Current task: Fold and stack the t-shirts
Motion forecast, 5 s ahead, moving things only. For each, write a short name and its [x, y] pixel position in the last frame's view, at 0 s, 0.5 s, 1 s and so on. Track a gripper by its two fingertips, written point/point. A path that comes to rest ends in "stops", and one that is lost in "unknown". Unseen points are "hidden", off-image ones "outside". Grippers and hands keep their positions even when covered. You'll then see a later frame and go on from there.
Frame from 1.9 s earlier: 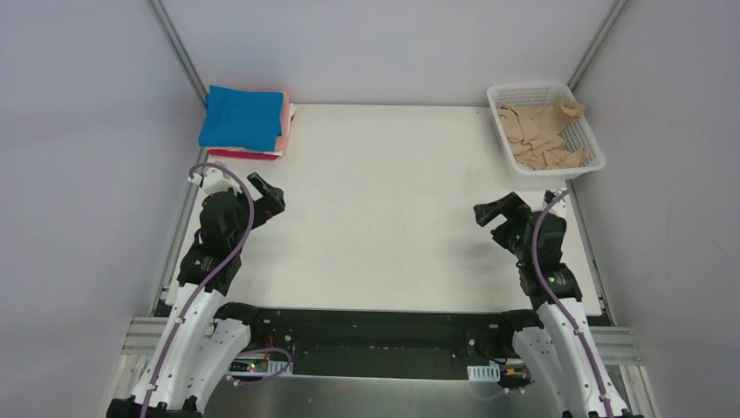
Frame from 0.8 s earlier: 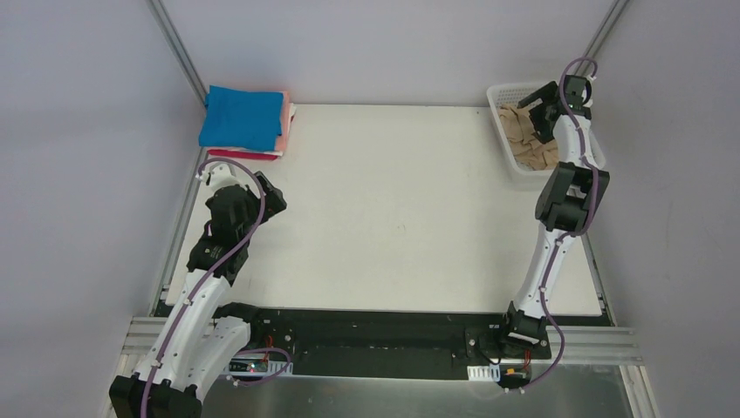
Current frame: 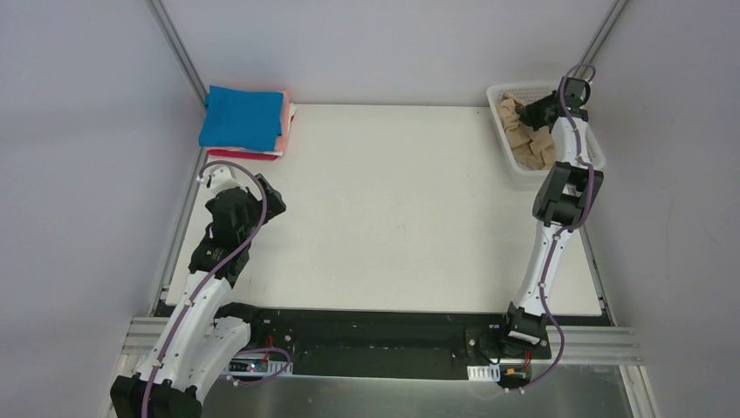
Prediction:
tan t-shirt: [538, 133] [529, 91] [431, 127] [386, 146] [391, 181] [415, 207] [415, 207] [416, 207] [416, 207] [396, 194] [405, 183]
robot's left gripper: [248, 209]/[277, 193] [248, 210]/[277, 195] [247, 210]/[276, 195] [247, 210]/[276, 195] [256, 215]/[285, 200] [283, 223]/[308, 208] [305, 212]/[323, 199] [323, 207]/[333, 201] [326, 213]/[326, 213] [306, 172]/[306, 172] [227, 130]/[227, 130]
robot's right gripper: [519, 111]/[519, 111] [525, 29]/[525, 29] [444, 49]/[444, 49] [388, 53]/[389, 53] [452, 171]/[457, 172] [481, 182]/[513, 197] [447, 188]/[479, 193] [448, 201]/[475, 204] [462, 201]/[467, 202] [489, 164]/[489, 164] [560, 111]/[560, 111]

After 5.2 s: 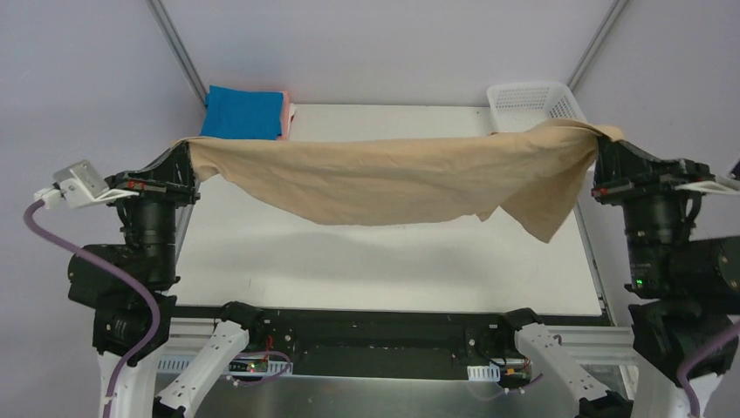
tan t-shirt: [410, 178] [393, 213] [395, 213] [394, 197] [394, 185] stops
robot's left gripper: [186, 139]/[186, 139] [179, 151]/[179, 151] [250, 149]/[250, 149] [276, 120]/[276, 120] [273, 117]/[299, 107] [280, 133]/[312, 120] [290, 243]/[317, 227] [305, 255]/[323, 245] [323, 242]/[323, 242] [316, 244]/[316, 244] [312, 243]/[312, 243]
robot's right gripper: [608, 126]/[608, 126] [570, 175]/[570, 175] [519, 183]/[519, 183] [505, 161]/[505, 161] [492, 137]/[514, 147] [497, 144]/[525, 163] [494, 192]/[517, 215] [490, 205]/[514, 228] [489, 206]/[513, 229] [498, 219]/[522, 241] [492, 237]/[508, 251]

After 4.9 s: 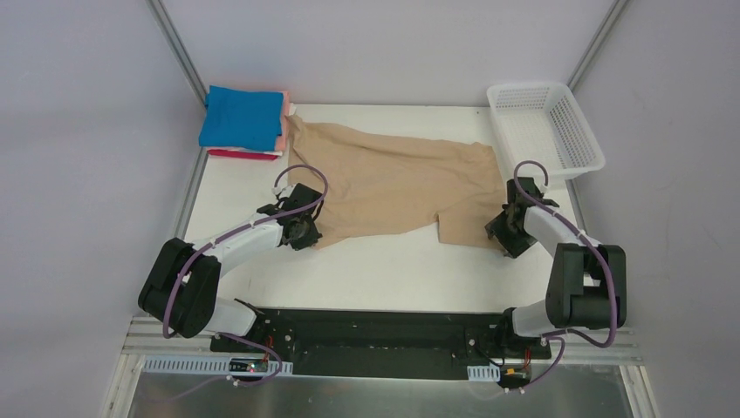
tan t-shirt: [394, 186] [394, 186] [394, 185] [403, 170] [419, 176] [432, 207] [414, 232] [389, 240] stops
robot's left gripper: [312, 243]/[312, 243] [312, 243]/[312, 243] [309, 234]/[309, 234] [288, 161]/[288, 161] [239, 119]/[239, 119] [189, 128]/[189, 128] [245, 114]/[245, 114] [275, 156]/[275, 156] [285, 149]/[285, 149] [293, 145]/[293, 145] [293, 155]/[293, 155]
robot's right gripper: [492, 238]/[508, 252] [494, 235]/[506, 245] [495, 232]/[495, 232] [540, 149]/[540, 149] [637, 98]/[637, 98] outside [592, 92]/[592, 92] [502, 145]/[502, 145] [486, 133]/[486, 133] [476, 127]/[476, 127] [481, 144]/[481, 144]

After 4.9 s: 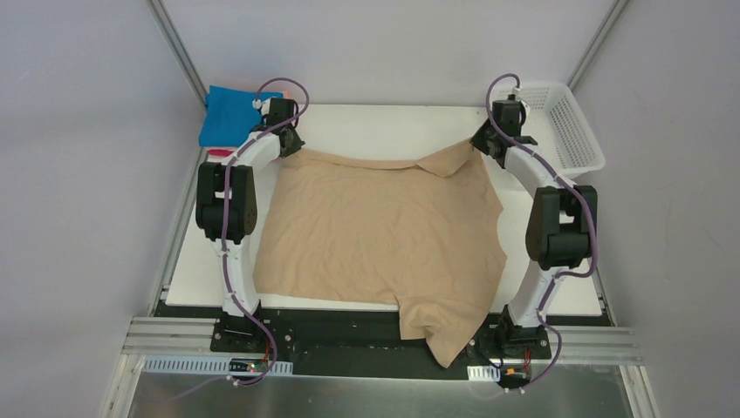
tan t-shirt: [387, 236] [386, 244] [386, 250] [386, 253] [386, 255] [387, 255] [387, 255] [387, 241] [386, 224] stops
robot's left gripper: [294, 148]/[294, 148] [290, 161]/[290, 161] [289, 177]/[289, 177] [282, 191]/[283, 191] [258, 198]/[288, 185] [294, 202]/[322, 191] [284, 200]/[311, 189] [278, 191]/[303, 178] [279, 176]/[304, 162] [268, 187]/[296, 170] [245, 277]/[267, 251]
robot's right gripper: [477, 138]/[477, 138] [486, 166]/[486, 166] [485, 196]/[485, 196] [492, 213]/[492, 213] [478, 217]/[508, 233] [451, 193]/[480, 203] [452, 186]/[480, 196] [453, 170]/[479, 180] [449, 145]/[475, 154] [446, 167]/[477, 174] [451, 215]/[481, 227]

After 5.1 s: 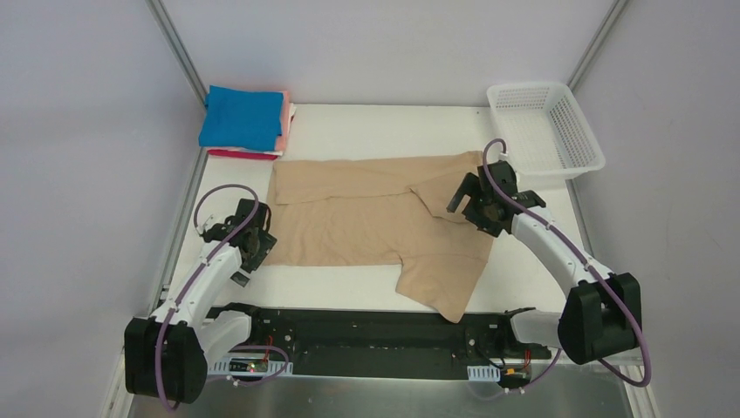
tan t-shirt: [386, 221] [386, 221] [386, 221] [386, 221] [386, 221] [386, 217] [383, 208] [381, 197] stops
robot's left gripper: [246, 276]/[265, 251] [259, 265]/[266, 254] [264, 253]/[264, 253] [264, 253]/[264, 253] [264, 252]/[264, 252] [263, 247]/[263, 247] [265, 228]/[265, 228] [266, 208]/[266, 208] [264, 207]/[267, 201] [258, 199]/[279, 175] [303, 197]/[330, 184]
robot's right gripper: [450, 211]/[479, 223] [448, 226]/[477, 237] [435, 276]/[464, 278] [440, 314]/[458, 315] [441, 317]/[444, 317] [447, 291]/[447, 291] [454, 221]/[454, 221] [459, 192]/[459, 192] [452, 174]/[454, 174] [439, 168]/[469, 177] [429, 201]/[455, 215]

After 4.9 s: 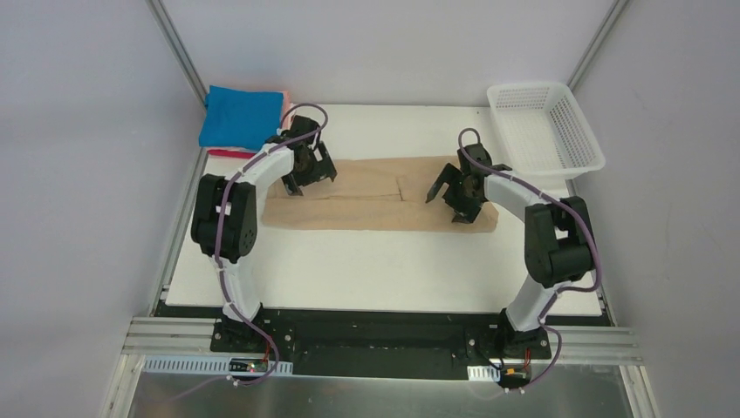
tan t-shirt: [380, 194] [377, 191] [365, 196] [366, 200] [367, 201] [367, 201] [368, 201] [369, 210] [367, 194] [365, 180] [365, 176]
robot's left gripper: [304, 192]/[331, 179] [326, 238]/[355, 229] [383, 255]/[412, 251] [380, 253]/[410, 253] [313, 267]/[345, 262] [310, 287]/[334, 281] [331, 286]/[331, 286] [330, 294]/[330, 294] [335, 255]/[335, 255] [331, 200]/[331, 200] [329, 189]/[329, 189]
robot's right gripper: [429, 202]/[454, 216] [428, 148]/[450, 163] [381, 119]/[396, 135] [378, 117]/[398, 129] [420, 178]/[446, 189] [407, 274]/[428, 283] [410, 285]/[416, 288] [418, 299]/[418, 299] [409, 255]/[409, 255] [401, 198]/[401, 198] [403, 183]/[403, 183]

